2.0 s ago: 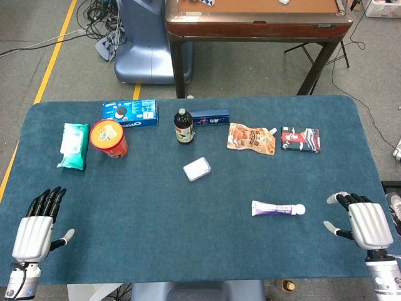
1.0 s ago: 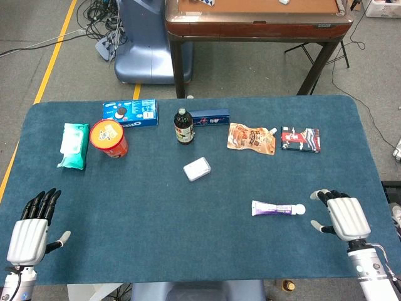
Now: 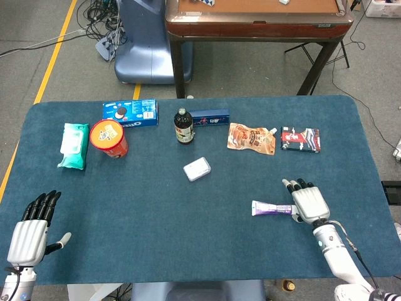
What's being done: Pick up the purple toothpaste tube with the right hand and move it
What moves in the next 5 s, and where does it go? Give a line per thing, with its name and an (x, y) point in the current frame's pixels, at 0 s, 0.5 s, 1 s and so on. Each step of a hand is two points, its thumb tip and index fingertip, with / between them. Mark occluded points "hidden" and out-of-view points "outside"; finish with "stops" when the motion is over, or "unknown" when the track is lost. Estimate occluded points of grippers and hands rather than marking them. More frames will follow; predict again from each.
purple toothpaste tube: (277, 209) (270, 206) (265, 202) (264, 200) (264, 200) (263, 204) (264, 206) (264, 206) (264, 206) (264, 207) (258, 205)
left robot hand: (70, 234)/(60, 192) (67, 233)/(57, 192) (65, 234)/(54, 192) (66, 233)/(56, 192) (67, 233)/(58, 192) (66, 234)/(56, 193) (66, 235)/(56, 193) (64, 235)/(53, 193) (63, 235)/(53, 193) (66, 232)/(59, 190) (82, 225)/(83, 183)
right robot hand: (293, 216)/(283, 181) (279, 200)/(268, 165) (257, 189)/(246, 160) (258, 196)/(245, 165) (266, 208)/(250, 175) (259, 219)/(241, 186) (264, 214)/(251, 188) (264, 213)/(252, 193) (265, 212)/(254, 194) (264, 211)/(255, 195) (259, 209)/(252, 195)

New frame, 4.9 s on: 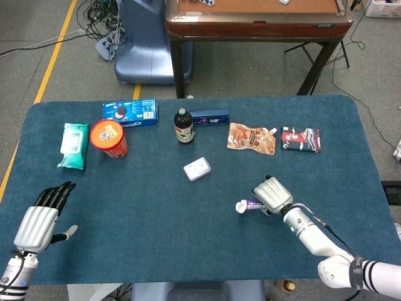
purple toothpaste tube: (261, 205) (249, 206) (226, 205) (211, 203) (206, 202) (204, 200) (201, 198) (201, 196) (202, 195) (203, 195) (198, 201)
left robot hand: (76, 226)/(75, 184) (103, 221)/(117, 181) (126, 215)/(149, 186) (148, 223)/(175, 200) (155, 225)/(183, 203) (151, 223)/(178, 201) (151, 221)/(177, 198) (150, 219)/(175, 196) (148, 218)/(173, 194) (144, 213)/(163, 185) (136, 199)/(144, 168)
right robot hand: (261, 209)/(254, 194) (251, 209)/(247, 198) (228, 208)/(225, 198) (214, 206)/(212, 196) (209, 205)/(206, 195) (207, 203)/(206, 194) (204, 201)/(203, 192) (204, 199)/(203, 190) (205, 198)/(205, 190) (204, 199)/(205, 190) (200, 204)/(202, 196)

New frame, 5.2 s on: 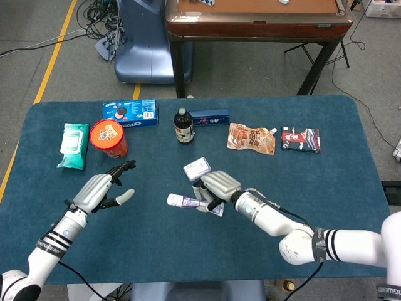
purple toothpaste tube: (195, 204) (180, 210) (165, 210) (150, 211) (141, 209) (140, 209) (141, 210) (156, 212) (179, 215) (181, 217) (178, 216)
left robot hand: (133, 191)/(135, 161) (123, 184)/(127, 155) (127, 179)/(131, 150) (127, 175)/(130, 145) (131, 177)/(135, 149) (135, 177)/(140, 151) (136, 177)/(142, 151) (132, 177)/(137, 151) (127, 179)/(129, 152) (126, 180)/(127, 153) (125, 183)/(121, 152)
right robot hand: (197, 208)/(199, 199) (182, 215)/(185, 206) (167, 215)/(170, 206) (152, 216)/(156, 208) (142, 215)/(146, 206) (138, 213)/(143, 205) (138, 213)/(143, 206) (154, 216)/(159, 208) (179, 220)/(180, 211) (188, 218)/(181, 200) (204, 204)/(187, 167)

